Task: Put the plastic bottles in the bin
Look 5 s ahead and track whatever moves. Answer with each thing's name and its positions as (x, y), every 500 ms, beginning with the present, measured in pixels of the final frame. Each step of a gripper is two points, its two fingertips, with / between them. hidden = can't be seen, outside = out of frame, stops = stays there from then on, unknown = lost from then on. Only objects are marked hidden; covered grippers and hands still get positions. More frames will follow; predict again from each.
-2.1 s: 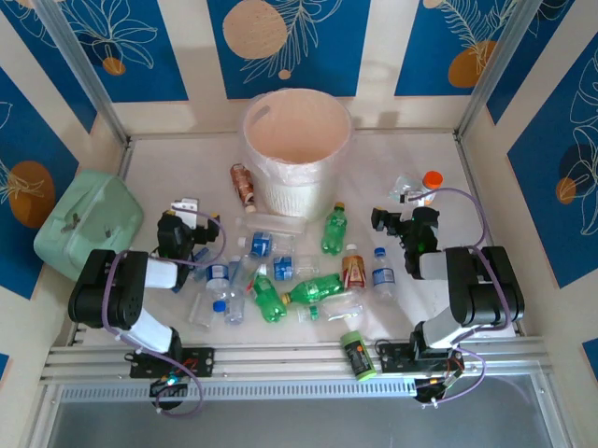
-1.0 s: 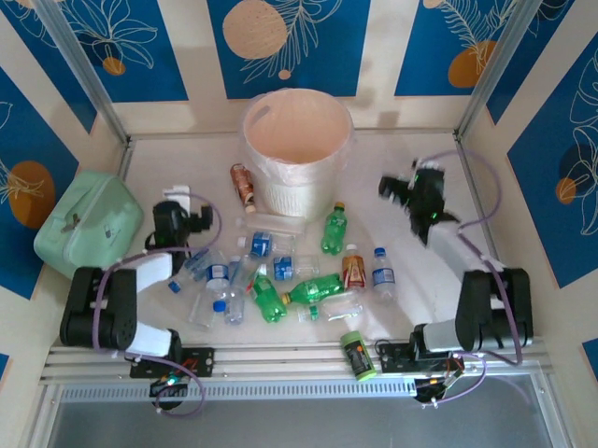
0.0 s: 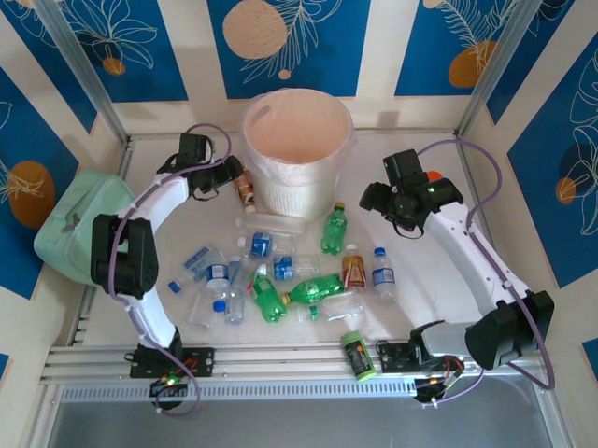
brown coffee bottle: (243, 187) (243, 187) (242, 187) (236, 188) (229, 186) (216, 157) (243, 130) (254, 122) (262, 118) (304, 100) (304, 164)
robot's left gripper: (218, 180)/(237, 171) (227, 185)/(244, 175) (228, 190)/(248, 180) (227, 193)/(244, 186) (217, 187)/(231, 180) (198, 159)/(207, 145) (244, 129)/(245, 116) (258, 122)/(257, 110) (262, 126)/(261, 108) (215, 153)/(230, 132) (216, 211)/(227, 191)
robot's right gripper: (371, 203)/(399, 216) (362, 209)/(388, 219) (344, 216)/(371, 223) (336, 216)/(363, 222) (327, 210)/(355, 214) (273, 206)/(298, 204) (258, 169)/(278, 169) (264, 165)/(277, 164) (268, 161)/(277, 161) (304, 134)/(314, 136) (309, 126)/(334, 133)

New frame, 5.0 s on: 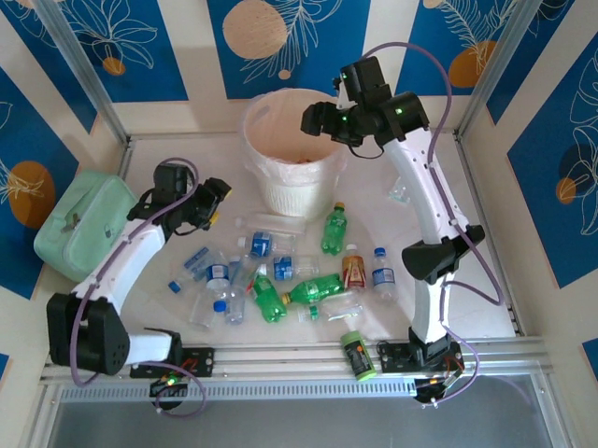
large clear bottle: (273, 224) (273, 224) (273, 224) (273, 224) (273, 224) (273, 224) (274, 218) (281, 215) (283, 184) (282, 174) (280, 176)
white-capped bottle with blue label: (267, 245) (267, 245) (267, 245) (267, 245) (267, 245) (266, 245) (267, 245) (271, 234) (274, 226) stops
green soda bottle: (267, 297) (267, 297) (267, 297) (267, 297) (267, 297) (266, 300) (263, 307) stops
clear bottle with red label: (246, 275) (246, 275) (246, 275) (246, 275) (246, 275) (246, 275) (246, 274) (253, 264) (254, 257) stops
robot's left gripper: (217, 212)/(228, 192) (223, 218)/(232, 202) (233, 228)/(243, 212) (234, 228)/(244, 211) (238, 231)/(247, 217) (240, 227)/(246, 218) (240, 216)/(244, 208) (249, 195)/(253, 187) (252, 144)/(254, 139) (259, 136)/(262, 130) (260, 138)/(264, 129)
robot's right gripper: (308, 127)/(334, 133) (313, 153)/(340, 154) (325, 163)/(351, 165) (327, 162)/(353, 164) (330, 162)/(356, 164) (333, 164)/(357, 166) (336, 161)/(360, 164) (317, 168)/(345, 166) (295, 184)/(323, 179) (281, 195)/(305, 186) (281, 197)/(298, 190)

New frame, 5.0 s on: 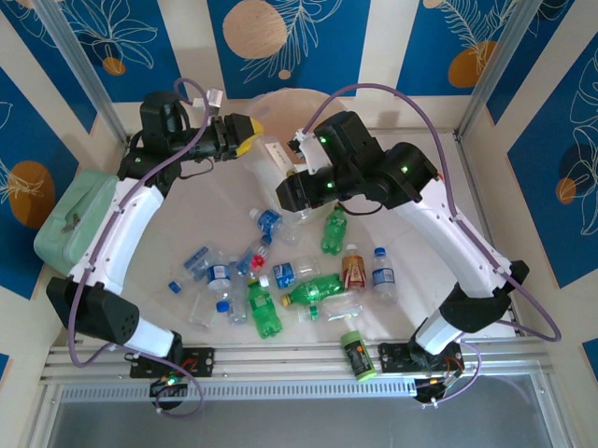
large clear bottle: (280, 176) (289, 152) (300, 116) (295, 132) (292, 156) hidden hidden hidden hidden hidden hidden
blue-capped bottle with blue label: (383, 275) (383, 275) (383, 275) (383, 275) (383, 275) (383, 275) (383, 275) (383, 275) (383, 276) (378, 260) (362, 208)
robot's left gripper: (260, 137)/(263, 130) (227, 135)/(247, 123) (213, 157)/(238, 146) (221, 165)/(244, 154) (220, 166)/(243, 156) (199, 197)/(224, 185) (213, 223)/(237, 214) (231, 205)/(252, 197) (237, 199)/(257, 192) (238, 197)/(257, 189) (249, 174)/(268, 168)
robot's right gripper: (281, 197)/(298, 190) (286, 152)/(304, 149) (298, 137)/(316, 136) (291, 137)/(309, 136) (288, 133)/(313, 131) (309, 141)/(338, 138) (367, 221)/(396, 229) (377, 264)/(405, 273) (374, 269)/(400, 279) (380, 272)/(398, 279) (374, 203)/(391, 212)

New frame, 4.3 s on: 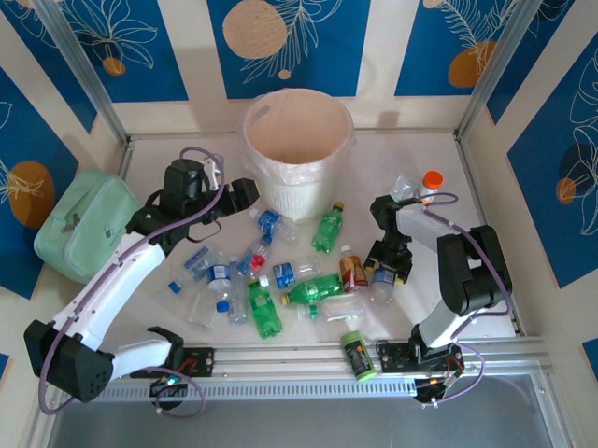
blue-capped bottle with blue label: (384, 277) (367, 225) (350, 173) (338, 144) (332, 134) (332, 133) (312, 118) (304, 103) hidden hidden hidden
robot's left gripper: (238, 198)/(257, 190) (237, 190)/(258, 182) (288, 168)/(298, 171) (316, 164)/(314, 166) (329, 158)/(323, 158) (329, 157)/(325, 158) (312, 147)/(320, 151) (283, 112)/(304, 118) (277, 126)/(297, 132) (272, 131)/(300, 139) (246, 129)/(278, 135)
robot's right gripper: (377, 273)/(398, 280) (383, 244)/(400, 252) (351, 159)/(362, 167) (334, 125)/(338, 133) (329, 118)/(332, 127) (330, 117)/(332, 126) (356, 106)/(369, 125) (383, 170)/(404, 191) (379, 196)/(400, 218) (378, 200)/(399, 222) (371, 205)/(393, 225)

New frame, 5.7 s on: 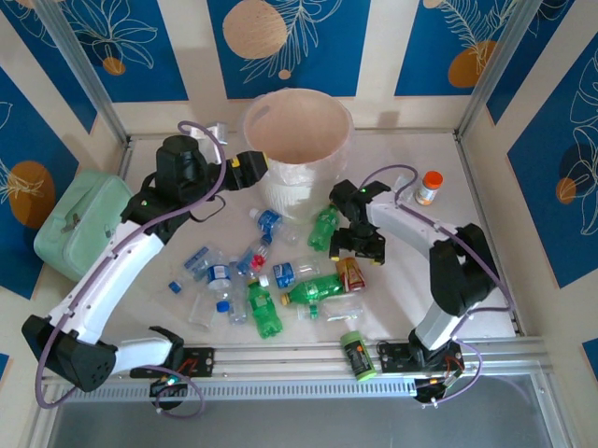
red and gold tea bottle: (349, 272) (353, 271) (358, 269) (361, 246) (366, 211) (362, 177) (351, 154) (341, 155) (334, 153) (321, 143) (285, 101)
robot's left gripper: (243, 162)/(266, 158) (243, 160)/(265, 157) (244, 162)/(266, 159) (244, 163)/(266, 160) (256, 156)/(275, 154) (300, 161)/(306, 163) (327, 175)/(328, 174) (333, 174)/(333, 173) (332, 176)/(333, 176) (313, 165)/(321, 167) (275, 117)/(293, 121)
robot's right gripper: (342, 259)/(372, 262) (342, 263)/(369, 264) (351, 265)/(373, 267) (355, 263)/(372, 265) (370, 208)/(386, 217) (365, 156)/(373, 168) (358, 130)/(361, 142) (342, 134)/(345, 146) (339, 134)/(345, 149) (392, 137)/(407, 162) (393, 162)/(409, 186)

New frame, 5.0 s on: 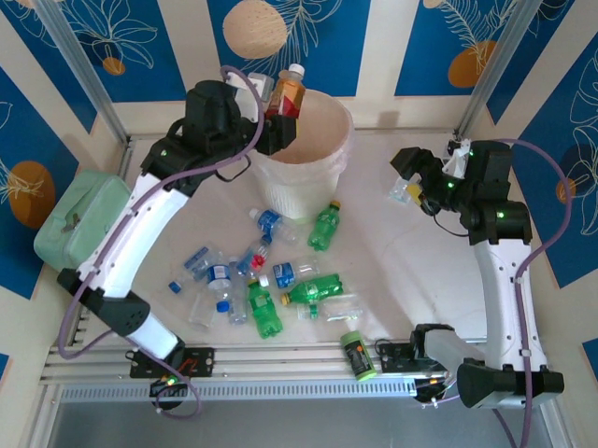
red and gold tea bottle: (285, 101) (288, 103) (289, 122) (289, 141) (289, 154) stops
blue-capped bottle with blue label: (220, 280) (220, 280) (220, 280) (220, 280) (220, 280) (220, 280) (220, 280) (220, 280) (219, 272) (215, 244) (211, 216)
robot's left gripper: (276, 118)/(294, 122) (277, 113)/(295, 118) (276, 125)/(293, 131) (268, 125)/(297, 135) (227, 138)/(261, 142) (187, 217)/(220, 214) (194, 264)/(224, 258) (202, 264)/(228, 258) (204, 271)/(227, 266) (206, 268)/(225, 264) (191, 204)/(210, 197)
robot's right gripper: (393, 162)/(409, 186) (384, 173)/(402, 196) (380, 176)/(398, 198) (376, 179)/(396, 201) (354, 196)/(380, 212) (342, 212)/(370, 225) (337, 216)/(365, 229) stops

